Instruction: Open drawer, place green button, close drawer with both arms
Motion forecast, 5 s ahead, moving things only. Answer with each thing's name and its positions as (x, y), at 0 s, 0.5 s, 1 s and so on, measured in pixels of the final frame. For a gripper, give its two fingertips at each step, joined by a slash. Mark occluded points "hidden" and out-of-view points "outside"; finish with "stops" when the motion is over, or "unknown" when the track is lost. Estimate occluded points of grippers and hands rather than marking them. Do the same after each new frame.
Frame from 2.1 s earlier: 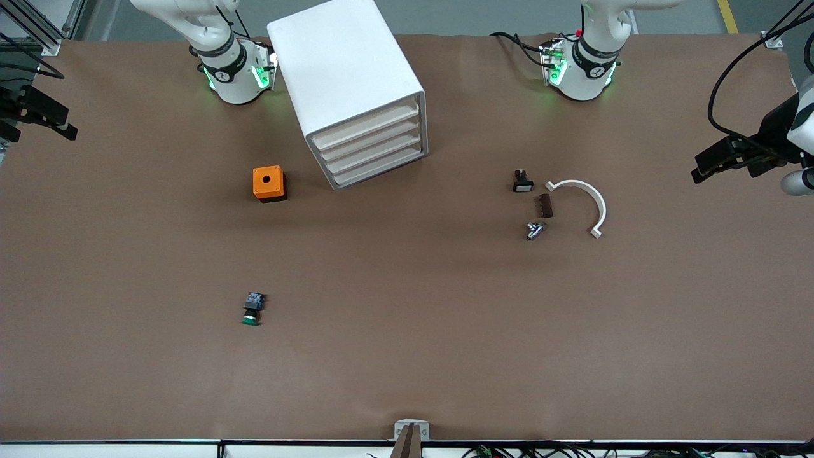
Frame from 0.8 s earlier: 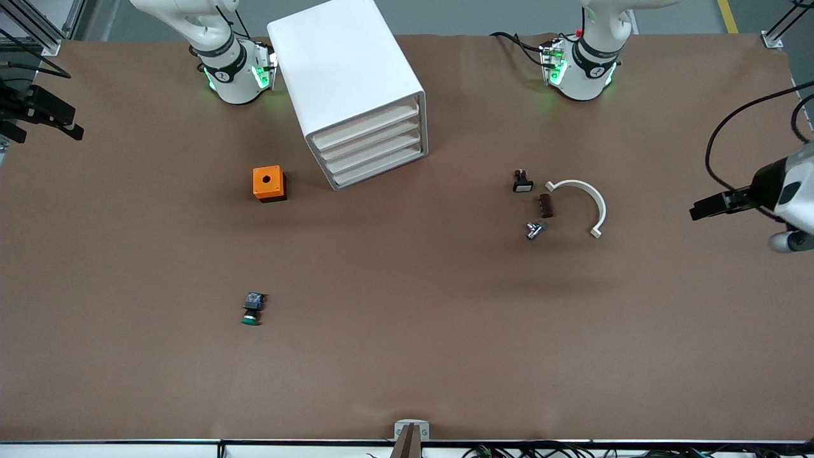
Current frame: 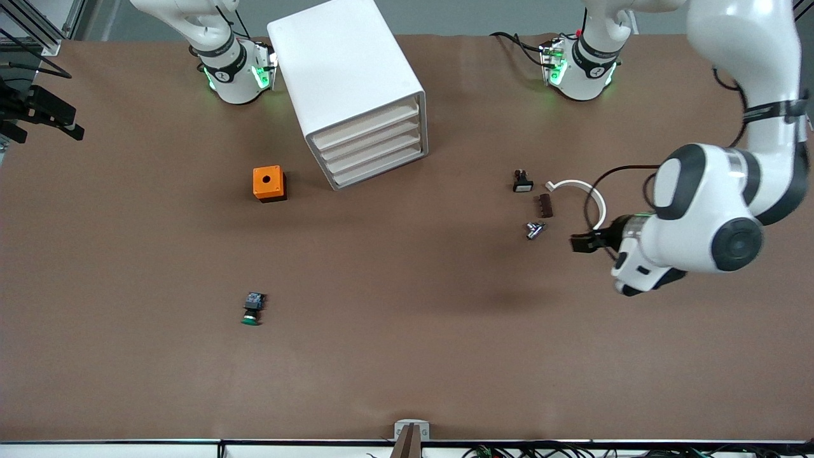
white drawer: (361, 126) (361, 126) (361, 126) (361, 126) (361, 126) (361, 126) (361, 126) (362, 129) (367, 138) (373, 150) (380, 162)
robot's left gripper: (577, 237)/(614, 224) (490, 236)/(512, 205) (442, 222)/(447, 190) (414, 193)/(413, 168) (398, 159)/(398, 143) (395, 147)/(394, 136) (391, 137)/(390, 132) (391, 138)/(391, 136) (402, 159)/(402, 157) (412, 178)/(412, 176) (413, 197)/(414, 183)
robot's right gripper: (27, 138)/(80, 135) (26, 138)/(79, 136) (23, 138)/(77, 135) (20, 138)/(74, 135) (19, 140)/(73, 137) (61, 203)/(108, 201) (126, 263)/(167, 263) (177, 281)/(213, 287) (211, 292)/(244, 299) (225, 295)/(257, 304) (232, 296)/(262, 306)

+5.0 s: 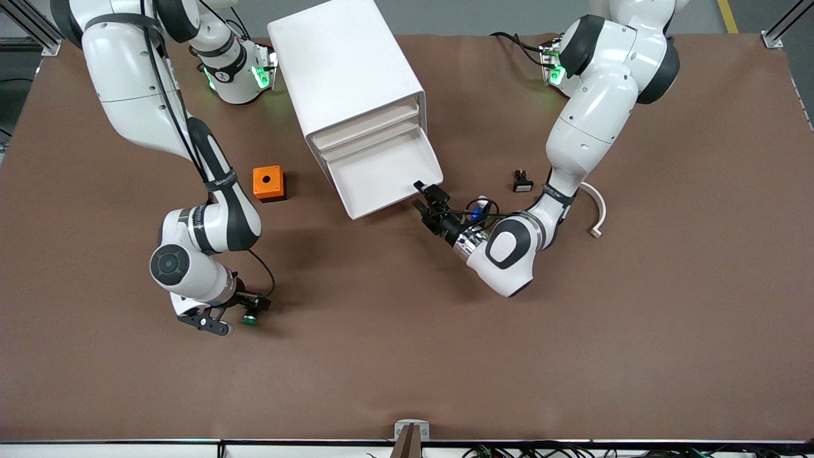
green push button: (254, 308) (254, 308) (254, 307) (279, 266) (333, 205) (378, 179) (393, 177) (402, 174) (403, 173) (403, 173) hidden
robot's left gripper: (413, 199)/(415, 183) (420, 217)/(438, 188) (430, 248)/(454, 224) (424, 273)/(451, 253) (422, 276)/(449, 257) (419, 273)/(447, 256) (418, 266)/(447, 249) (418, 259)/(447, 243) (417, 252)/(446, 236) (410, 227)/(440, 214) (409, 222)/(439, 208)
robot's right gripper: (233, 296)/(263, 306) (247, 297)/(265, 303) (251, 295)/(264, 300) (282, 248)/(295, 258) (339, 188)/(350, 199) (387, 165)/(396, 177) (403, 165)/(410, 177) (409, 160)/(416, 172) (408, 158)/(421, 180) (369, 179)/(398, 200) (282, 211)/(321, 220)

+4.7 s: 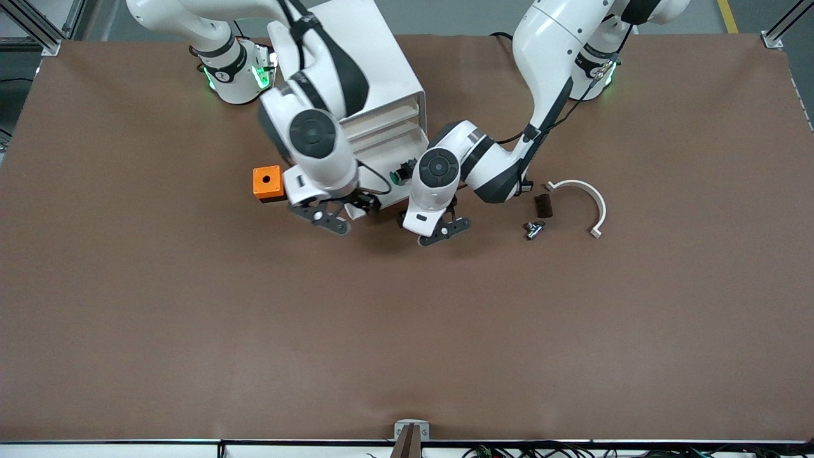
white drawer: (380, 163) (374, 152) (369, 141) (365, 133) (363, 130) stops
robot's left gripper: (409, 222)/(439, 209) (402, 215)/(432, 202) (384, 194)/(414, 181) (372, 177)/(401, 162) (366, 170)/(393, 153) (365, 176)/(391, 158) (401, 213)/(431, 194) (527, 206)/(566, 191) (618, 203)/(661, 193) (649, 194)/(694, 188) (675, 173)/(722, 168)
robot's right gripper: (334, 194)/(368, 209) (230, 219)/(271, 224) (125, 209)/(170, 208) (73, 198)/(122, 196) (47, 192)/(99, 191) (28, 171)/(84, 170) (19, 145)/(75, 145) (33, 143)/(87, 141) (28, 148)/(81, 145) (17, 149)/(71, 146) (24, 146)/(77, 143)

